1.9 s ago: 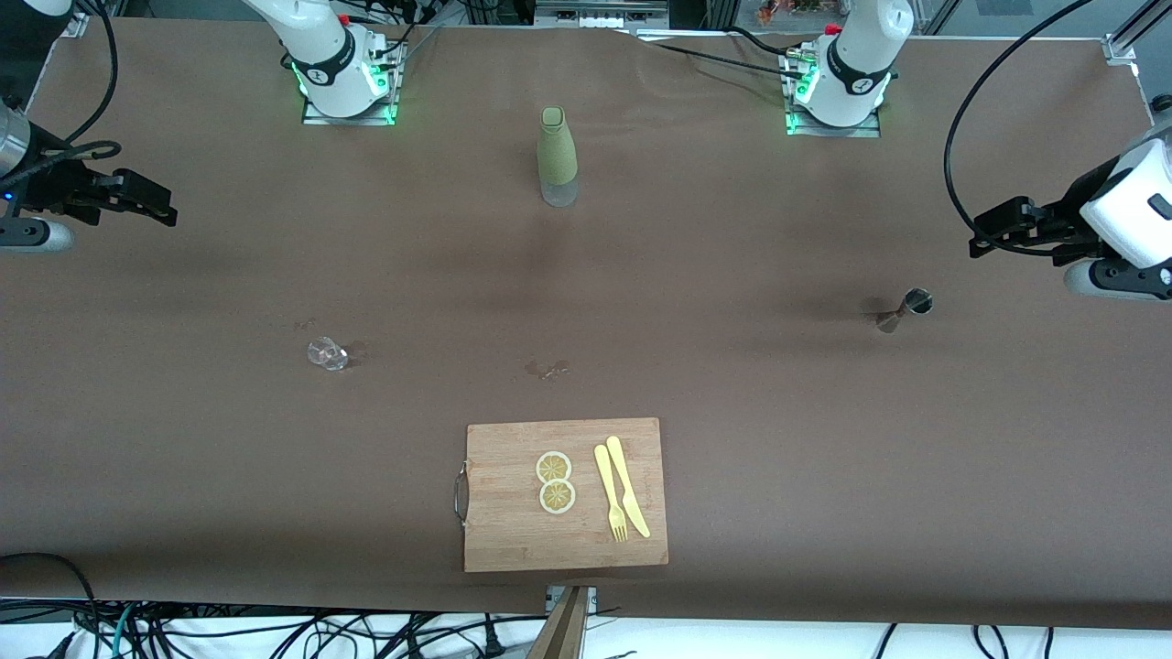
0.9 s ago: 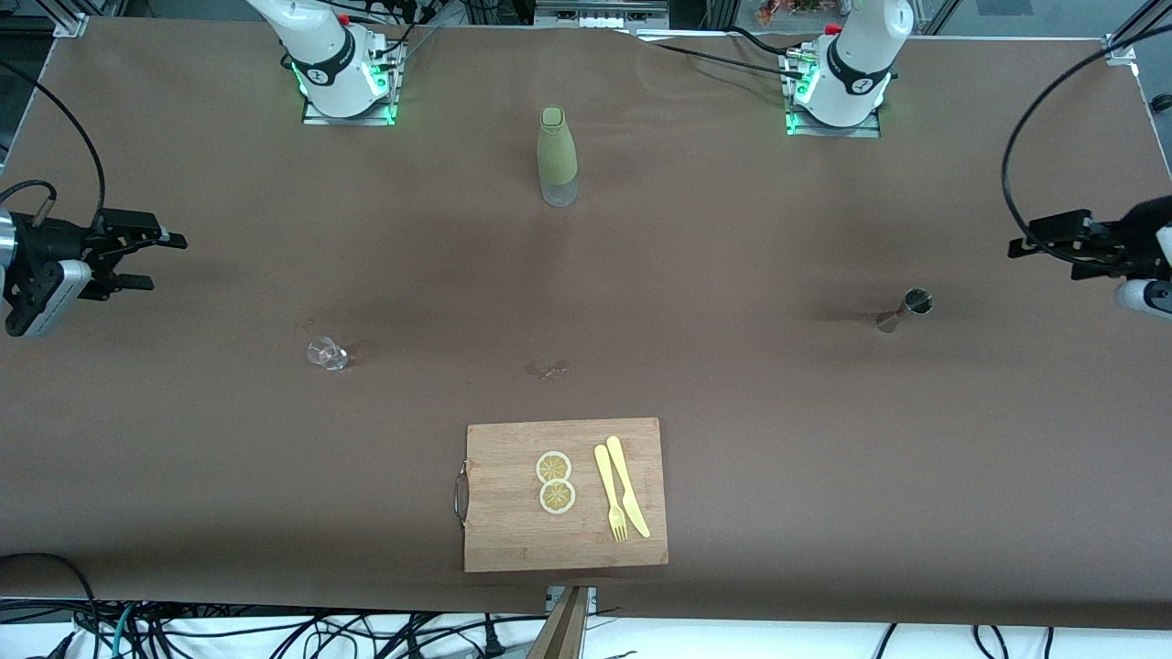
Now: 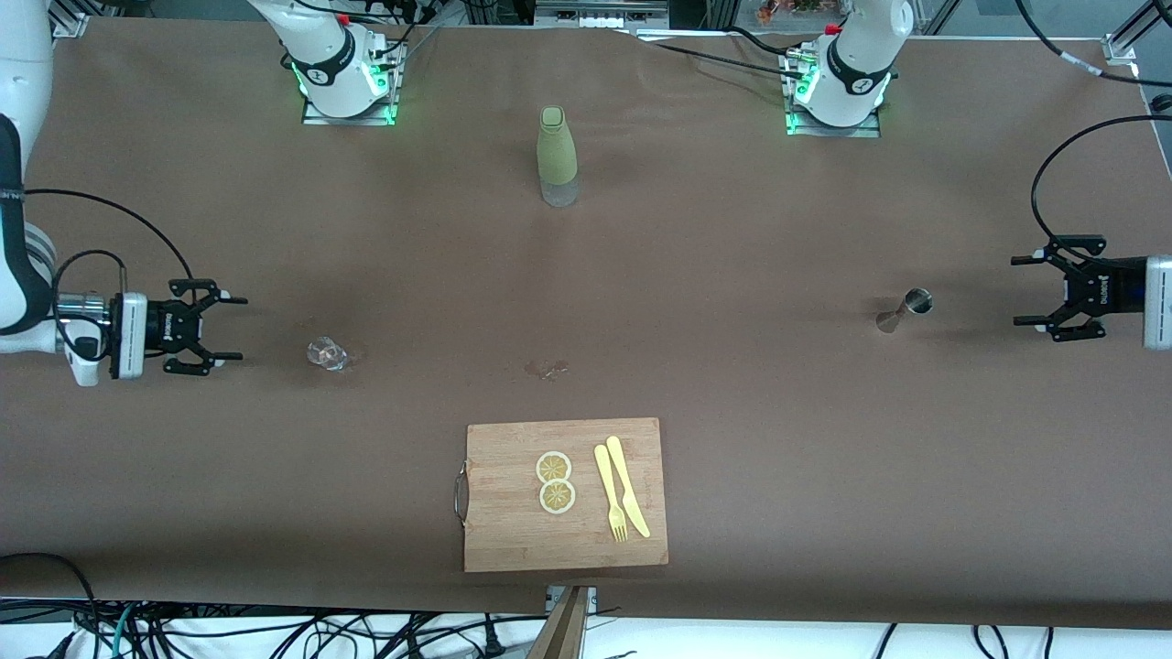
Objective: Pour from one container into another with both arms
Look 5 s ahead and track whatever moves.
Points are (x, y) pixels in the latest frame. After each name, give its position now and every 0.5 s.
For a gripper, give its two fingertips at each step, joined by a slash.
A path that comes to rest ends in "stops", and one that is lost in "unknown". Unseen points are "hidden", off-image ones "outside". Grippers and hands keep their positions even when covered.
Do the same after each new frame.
small clear glass: (328, 353) (328, 353) (328, 353) (328, 353) (327, 350) (329, 353) (335, 362) (365, 367) (420, 368) (474, 374) (523, 368)
metal jigger: (905, 309) (905, 309) (905, 309) (905, 309) (905, 309) (904, 309) (903, 308) (893, 311) (846, 328) (767, 344) (699, 348)
robot's left gripper: (1009, 265)/(1011, 319) (971, 273)/(974, 324) (933, 274)/(937, 321) (909, 280)/(914, 326) (895, 287)/(900, 332) (890, 293)/(894, 328) (889, 301)/(891, 321) (884, 307)/(885, 317) (838, 325)/(839, 336) (750, 343)/(749, 354) (687, 349)/(687, 360)
robot's right gripper: (242, 355)/(247, 305) (284, 376)/(290, 327) (315, 379)/(322, 332) (336, 371)/(342, 324) (344, 360)/(347, 338) (346, 361)/(349, 339) (358, 374)/(360, 356) (395, 373)/(395, 360) (454, 367)/(453, 355) (501, 378)/(501, 370) (552, 375)/(553, 367)

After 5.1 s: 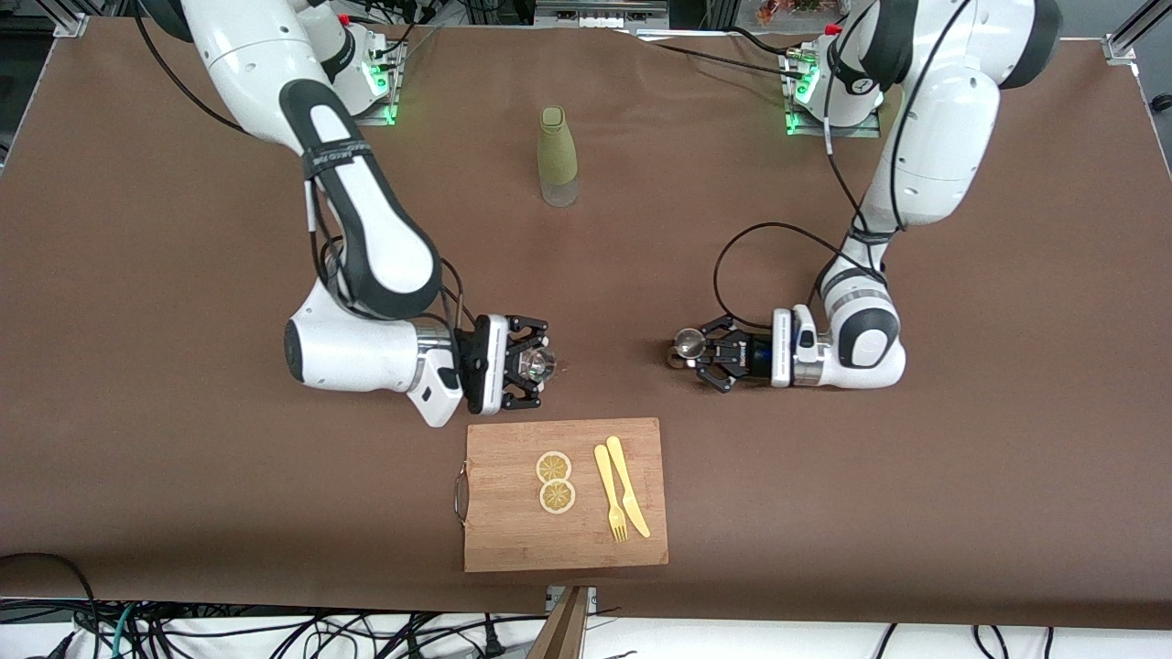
small clear glass: (537, 364) (562, 340) (577, 335) (580, 334) (581, 334) (582, 333) (582, 333) (583, 333) (583, 332) (565, 330) (494, 346)
metal jigger: (683, 348) (639, 344) (610, 341) (602, 341) (597, 342) (593, 342) (593, 342) (594, 343) (605, 350) (656, 367) (731, 367)
robot's left gripper: (671, 346)/(670, 357) (627, 342)/(626, 353) (600, 338)/(599, 349) (585, 340)/(585, 351) (581, 340)/(581, 351) (580, 340)/(580, 352) (580, 341)/(580, 352) (580, 341)/(580, 352) (589, 349)/(589, 360) (646, 370)/(646, 381) (717, 369)/(717, 380)
robot's right gripper: (559, 370)/(560, 362) (577, 355)/(579, 347) (586, 348)/(587, 341) (581, 343)/(582, 335) (578, 340)/(578, 332) (572, 342)/(573, 335) (570, 343)/(570, 336) (569, 343)/(570, 336) (584, 337)/(586, 329) (588, 341)/(589, 334) (518, 357)/(519, 348)

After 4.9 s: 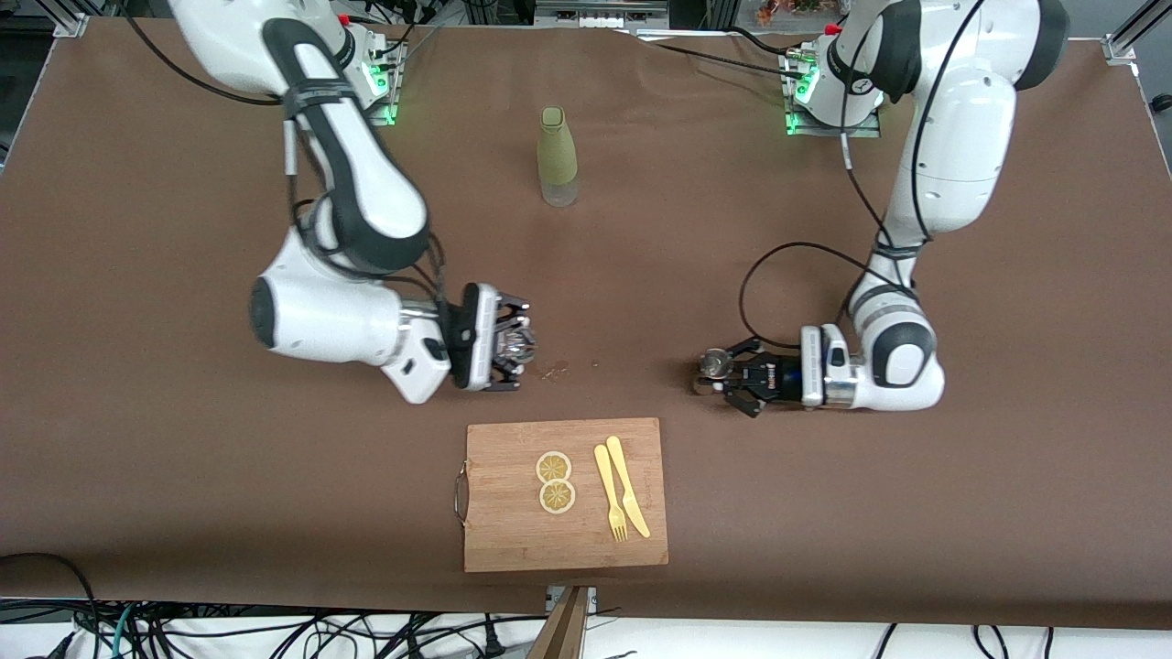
small clear glass: (518, 342) (398, 359) (327, 365) (333, 366) (342, 363) stops
metal jigger: (710, 370) (812, 357) (877, 334) (898, 316) (891, 312) stops
robot's left gripper: (696, 370)/(695, 381) (800, 355)/(800, 366) (866, 332)/(866, 343) (885, 313)/(885, 323) (877, 310)/(877, 320) (874, 304)/(874, 324) (898, 307)/(897, 352) (954, 307)/(948, 357) (973, 303)/(977, 350) (961, 292)/(995, 332) (993, 300)/(1058, 341)
robot's right gripper: (540, 353)/(541, 345) (423, 362)/(423, 354) (360, 367)/(359, 360) (363, 368)/(363, 361) (374, 366)/(374, 360) (375, 370)/(374, 353) (342, 380)/(340, 334) (262, 369)/(259, 318) (208, 347)/(209, 291) (147, 303)/(170, 248) (100, 242)/(157, 212)

